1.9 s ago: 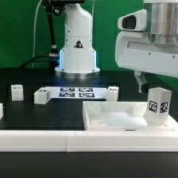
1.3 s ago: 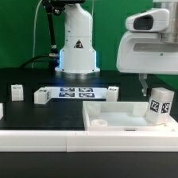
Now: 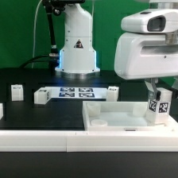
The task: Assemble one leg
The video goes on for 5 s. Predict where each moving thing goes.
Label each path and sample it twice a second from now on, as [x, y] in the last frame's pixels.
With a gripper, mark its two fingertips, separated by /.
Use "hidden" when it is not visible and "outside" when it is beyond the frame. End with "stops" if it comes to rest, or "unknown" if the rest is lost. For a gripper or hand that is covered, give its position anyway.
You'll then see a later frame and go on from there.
gripper: [158, 100]/[170, 98] [156, 99]/[170, 98] [152, 99]/[168, 101] [151, 98]/[165, 102] [150, 98]/[160, 102] [148, 97]/[169, 104] [149, 97]/outside [150, 99]/outside [146, 102]/[176, 100] [148, 102]/[170, 100] [152, 102]/[166, 101]

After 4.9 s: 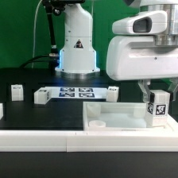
white table leg with marker tags: [157, 108] [159, 109] [159, 110] [160, 110] [161, 111] [160, 111] [160, 111] [160, 111] [160, 111] [158, 110] [157, 110]
gripper: [152, 102]/[166, 101] [152, 102]/[168, 102] [152, 102]/[167, 104] [157, 101]/[167, 105] [159, 101]/[165, 104] [154, 99]/[171, 106] [151, 99]/outside [145, 100]/outside [143, 102]/[176, 102] [148, 102]/[168, 102] [150, 102]/[165, 103]

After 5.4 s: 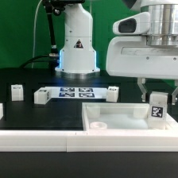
white table leg with marker tags: [157, 111] [159, 111] [159, 111] [159, 111] [159, 111] [159, 111] [159, 111] [159, 111] [159, 111] [157, 110] [152, 110]
gripper: [151, 102]/[167, 103] [153, 101]/[167, 104] [155, 101]/[164, 104] [158, 101]/[162, 104] [156, 99]/[166, 107] [150, 100]/[171, 106] [145, 100]/outside [143, 101]/outside [145, 102]/[175, 104] [152, 103]/[168, 103] [145, 102]/[161, 104]

